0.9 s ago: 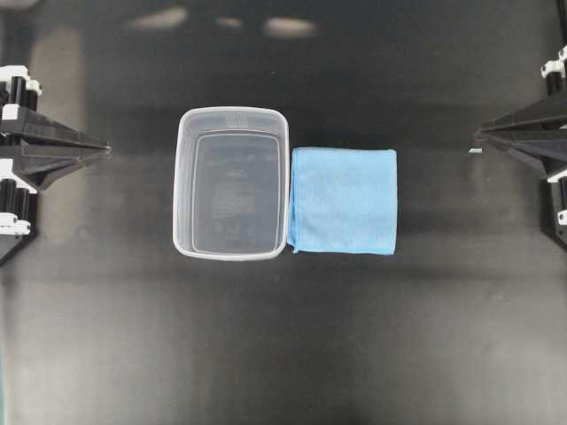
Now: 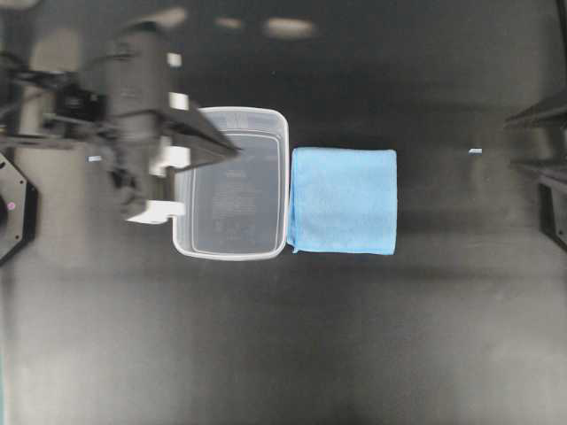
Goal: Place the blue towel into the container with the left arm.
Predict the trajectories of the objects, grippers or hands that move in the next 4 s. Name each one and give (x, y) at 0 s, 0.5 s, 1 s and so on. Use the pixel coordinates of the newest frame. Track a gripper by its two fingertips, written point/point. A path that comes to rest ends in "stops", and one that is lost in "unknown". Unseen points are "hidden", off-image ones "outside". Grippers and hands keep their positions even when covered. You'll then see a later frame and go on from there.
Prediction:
blue towel: (343, 201) (343, 201) (343, 201) (341, 197) (338, 187) (305, 178) (241, 179) (238, 180) (236, 187)
robot's left gripper: (241, 142)/(241, 152) (309, 121)/(313, 186) (353, 156)/(349, 212) (352, 174)/(346, 222) (365, 181)/(364, 189) (301, 148)/(300, 158) (238, 151)/(238, 160) (234, 158)/(234, 167) (236, 138)/(236, 192)
robot's right gripper: (513, 171)/(506, 114) (523, 178)/(513, 108) (527, 177)/(515, 109) (527, 177)/(515, 110) (526, 175)/(515, 110) (525, 170)/(515, 105) (525, 169)/(516, 104) (526, 169)/(516, 104) (530, 166)/(519, 100)

